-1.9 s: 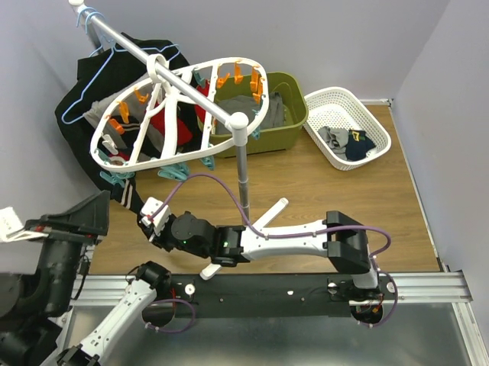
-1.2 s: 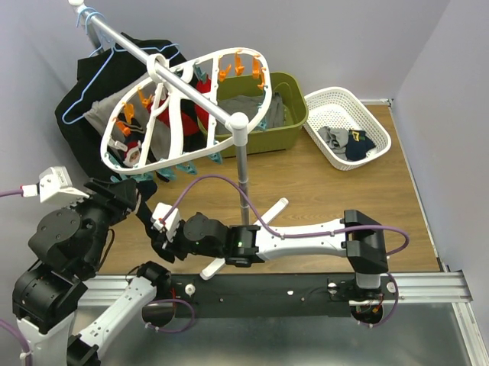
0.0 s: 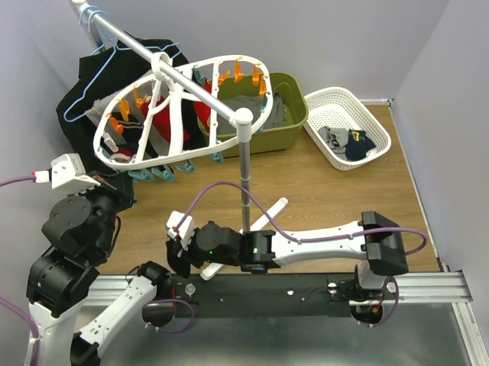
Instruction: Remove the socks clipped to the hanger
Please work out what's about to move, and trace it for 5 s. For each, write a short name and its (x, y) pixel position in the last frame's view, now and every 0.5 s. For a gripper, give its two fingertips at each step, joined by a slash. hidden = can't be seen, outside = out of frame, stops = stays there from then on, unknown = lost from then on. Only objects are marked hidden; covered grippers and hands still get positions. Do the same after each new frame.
white clip hanger: (183, 113) (181, 117) (181, 119) (178, 125) (176, 131) (176, 135) (179, 134) stops
black sock with white stripes: (176, 258) (230, 246) (278, 217) (314, 158) (329, 125) stops
navy Christmas sock: (125, 163) (132, 168) (135, 178) (124, 180) (120, 189) (123, 196) (128, 192) (131, 188) stops
black sock with beige stripes: (134, 137) (127, 142) (128, 148) (118, 158) (116, 167) stops
red Christmas sock: (162, 120) (155, 128) (158, 129) (145, 141) (138, 149) (138, 154) stops
second red Christmas sock: (203, 106) (201, 111) (199, 113) (195, 119) (193, 126) (191, 129) stops
robot's left gripper: (128, 171)/(128, 171) (127, 173)/(127, 173) (132, 175)/(132, 175) (137, 185)/(137, 185) (151, 192)/(151, 192) (150, 193)/(150, 193) (153, 192)/(153, 192) stops
robot's right gripper: (174, 250)/(174, 249) (228, 243)/(228, 242) (279, 209)/(280, 209) (317, 150)/(318, 150) (333, 112)/(338, 113) (329, 144)/(351, 149) (297, 203)/(321, 203) (238, 277)/(260, 258) (153, 261)/(175, 234) (136, 241)/(157, 215) (116, 230)/(137, 205)

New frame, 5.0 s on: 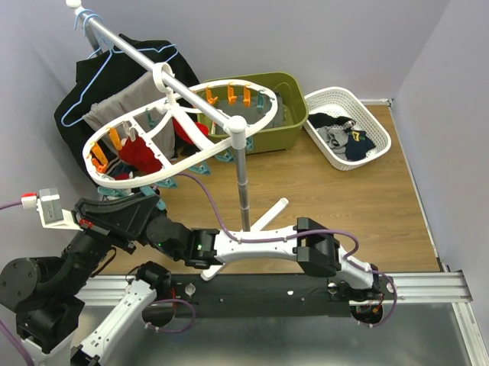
white clip hanger: (180, 134) (180, 134) (182, 131) (186, 123) (191, 121) stops
metal clothes rack: (200, 131) (200, 131) (202, 130) (201, 130) (206, 127) (207, 126) stops
navy Christmas sock: (130, 185) (130, 188) (141, 200) (148, 217) (157, 221) (158, 222) (158, 221) (170, 237) (219, 240) (267, 224) (313, 175)
black sock with beige stripes: (118, 169) (119, 171) (121, 168) (128, 165) (135, 167) (131, 166) (140, 166) (129, 162) (136, 167) (130, 170) (127, 174)
red Christmas sock: (140, 153) (141, 154) (144, 152) (143, 136) (147, 141) (147, 140) (154, 140) (145, 139) (147, 139) (147, 141) (151, 144)
second red Christmas sock: (189, 130) (189, 130) (185, 127) (171, 123) (178, 125) (180, 125) (180, 127) (184, 127) (182, 127) stops
robot's left gripper: (155, 193)/(155, 193) (157, 193)/(157, 193) (133, 190)/(141, 197) (107, 194)/(112, 193) (124, 195)/(128, 192) (130, 188)/(139, 180) (126, 179)/(132, 172) (124, 171)/(126, 169) (131, 173)/(133, 172) (133, 170)/(135, 169) (137, 171)/(139, 170)
robot's right gripper: (116, 230)/(137, 205) (121, 220)/(131, 207) (136, 222)/(136, 222) (147, 236)/(148, 235) (157, 240)/(157, 239) (159, 240)/(159, 240) (160, 240)/(160, 240) (164, 241)/(165, 241) (208, 248)/(208, 248) (262, 226)/(262, 226) (315, 171)/(315, 171)

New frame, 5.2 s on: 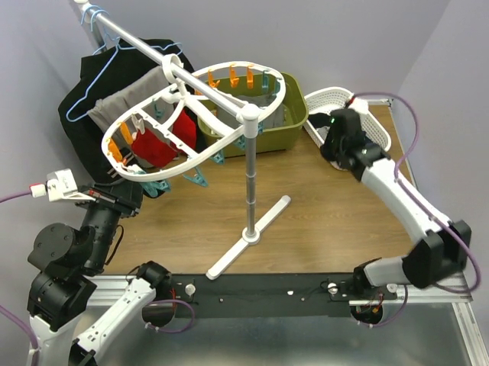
white clip hanger: (193, 122) (182, 127) (169, 135) (171, 134) (168, 135) (167, 136) (168, 136) (168, 135) (174, 132) (181, 126) (190, 115)
navy Christmas sock: (331, 148) (338, 132) (340, 139) (344, 137) stops
black sock with beige stripes: (128, 177) (118, 189) (99, 200) (112, 202) (105, 202) (106, 203) (105, 202) (108, 201) (118, 204) (138, 221) (153, 236)
red Christmas sock: (153, 146) (135, 155) (119, 166) (126, 166) (121, 170) (122, 167) (117, 173) (112, 172) (125, 167) (134, 166) (147, 164)
second red Christmas sock: (183, 131) (166, 139) (147, 153) (156, 150) (146, 152) (149, 150) (142, 152) (143, 152) (152, 149) (154, 141) (160, 133)
robot's left gripper: (140, 172)/(142, 171) (143, 178)/(145, 178) (144, 192)/(146, 193) (151, 193)/(152, 195) (152, 193)/(153, 195) (153, 194)/(154, 196) (157, 192)/(158, 194) (160, 192)/(161, 194) (160, 189)/(164, 197) (126, 205)/(129, 208) (108, 195)/(113, 196)
robot's right gripper: (331, 141)/(332, 141) (334, 126)/(341, 127) (325, 149)/(346, 154) (289, 198)/(311, 197) (231, 277)/(248, 257) (152, 255)/(170, 227) (127, 237)/(147, 209) (116, 213)/(131, 194) (131, 212)/(131, 212) (140, 232)/(140, 232) (156, 253)/(156, 253)

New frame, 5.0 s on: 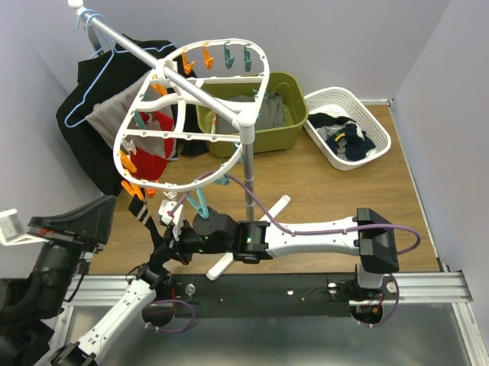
white clip hanger: (190, 115) (190, 113) (191, 111) (188, 110) (178, 111) (171, 116) (172, 118) (167, 124) (165, 126) (163, 131) (162, 133)
black sock with beige stripes: (153, 236) (160, 238) (164, 240) (169, 249) (176, 262) (178, 258) (181, 246) (182, 243) (181, 243) (197, 256) (232, 253)
red Christmas sock: (147, 164) (143, 163) (140, 167) (140, 165) (129, 161) (110, 173) (114, 178) (114, 173) stops
second red Christmas sock: (160, 133) (158, 134) (157, 136) (158, 135) (143, 135) (122, 144) (127, 147) (132, 150) (138, 151) (131, 150) (131, 148)
robot's left gripper: (108, 195)/(113, 196) (132, 199)/(140, 197) (141, 192)/(150, 187) (145, 179)/(149, 176) (132, 177)/(137, 175) (139, 180)/(143, 178) (138, 180)/(142, 179) (122, 178)/(126, 178) (122, 178)/(126, 178) (116, 173)/(120, 173) (114, 168)/(118, 168)
robot's right gripper: (156, 253)/(156, 253) (165, 252)/(165, 252) (166, 253)/(166, 253) (167, 254)/(167, 254) (173, 262)/(173, 262) (160, 246)/(160, 246) (173, 240)/(173, 240) (182, 240)/(182, 240) (175, 231)/(175, 231) (196, 257)/(196, 257) (231, 259)/(231, 259)

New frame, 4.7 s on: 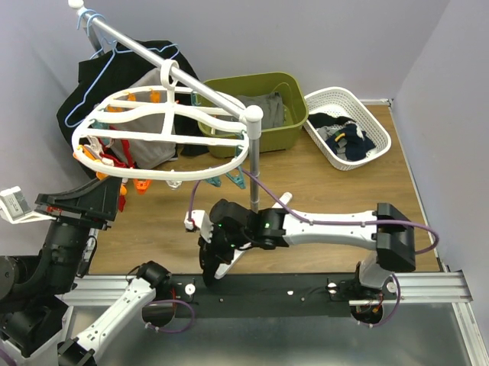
white clip hanger: (161, 133) (162, 133) (163, 132) (165, 129) (169, 126) (172, 123) (175, 121) (176, 120) (175, 121) (172, 123) (171, 124)
black sock with beige stripes: (208, 265) (247, 245) (289, 195) (323, 147) (333, 111) (329, 114) stops
red Christmas sock: (112, 172) (121, 170) (120, 168) (121, 165) (128, 167) (129, 167) (129, 167) (131, 167) (133, 170) (132, 172) (128, 172)
second red Christmas sock: (125, 149) (135, 147) (135, 148) (134, 146) (132, 145) (131, 145) (131, 145) (133, 146) (134, 147) (132, 147) (127, 148)
robot's left gripper: (114, 170)/(117, 170) (115, 166)/(119, 166) (117, 166)/(121, 166) (124, 167)/(128, 167) (137, 169)/(141, 169) (142, 173)/(146, 174) (152, 172)/(156, 173) (151, 173)/(155, 174) (148, 173)/(151, 174) (144, 173)/(147, 174) (149, 173)/(152, 175)
robot's right gripper: (207, 262)/(207, 262) (246, 246)/(246, 246) (293, 187)/(293, 187) (336, 130)/(336, 130) (335, 91)/(346, 96) (329, 130)/(348, 137) (319, 177)/(341, 183) (274, 237)/(298, 231) (214, 274)/(234, 252) (160, 251)/(179, 226) (144, 228)/(162, 202)

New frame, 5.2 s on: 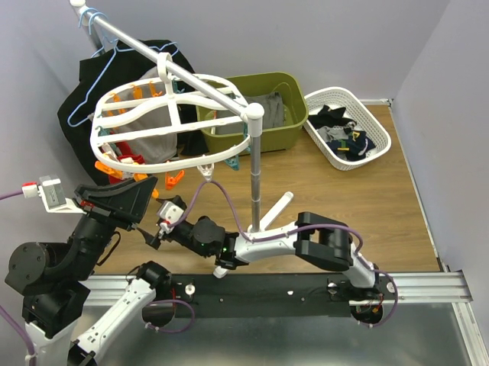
white clip hanger: (171, 124) (171, 124) (174, 122) (182, 108) (180, 108) (183, 109) (182, 107) (181, 105) (180, 104) stops
red Christmas sock: (126, 172) (128, 172) (129, 179) (140, 195) (141, 199) (149, 211) (160, 223) (171, 232) (182, 240) stops
second red Christmas sock: (125, 149) (127, 149) (129, 154) (144, 149) (139, 143) (135, 148) (142, 155) (147, 164) (152, 172) (146, 172) (140, 172)
robot's left gripper: (151, 174)/(154, 175) (152, 174)/(155, 176) (151, 177)/(154, 178) (100, 183)/(106, 182) (111, 184)/(122, 179) (106, 186)/(115, 182) (117, 185)/(132, 182) (152, 189)/(162, 188) (164, 189)/(171, 187) (168, 187)/(177, 184) (176, 184)/(182, 181)
robot's right gripper: (137, 228)/(155, 201) (124, 207)/(132, 193) (132, 212)/(132, 212) (142, 219)/(142, 219) (146, 227)/(146, 227) (154, 241)/(154, 241) (173, 266)/(173, 266) (180, 273)/(180, 273) (183, 273)/(183, 273) stops

